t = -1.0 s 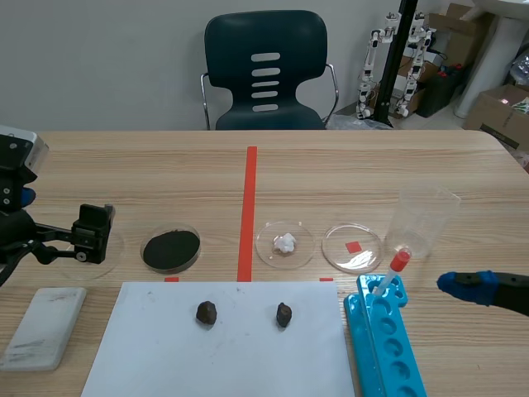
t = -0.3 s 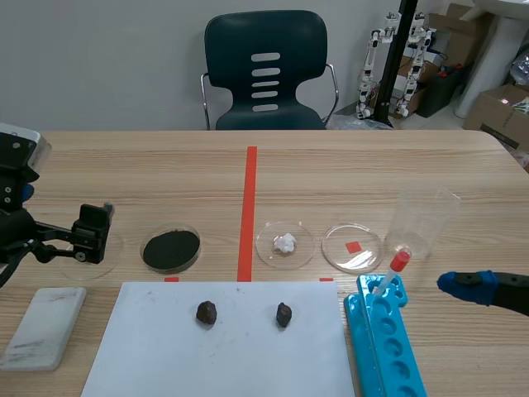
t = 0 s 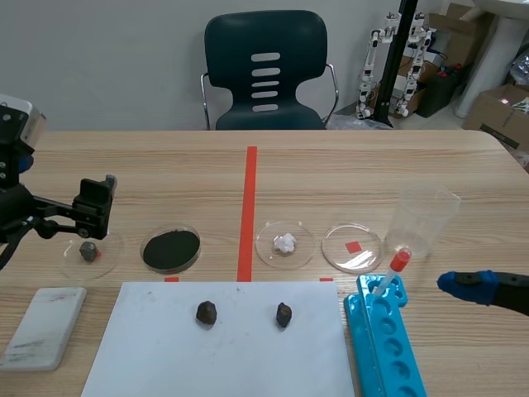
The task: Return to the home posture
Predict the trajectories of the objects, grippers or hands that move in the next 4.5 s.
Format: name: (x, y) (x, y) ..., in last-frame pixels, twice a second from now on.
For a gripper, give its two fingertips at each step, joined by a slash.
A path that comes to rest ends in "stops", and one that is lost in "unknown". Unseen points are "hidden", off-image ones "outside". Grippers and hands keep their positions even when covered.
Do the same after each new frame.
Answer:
robot's left gripper: (32, 162)/(107, 179) (43, 150)/(122, 192) outside/(76, 296) outside/(28, 313) outside/(34, 341) stops

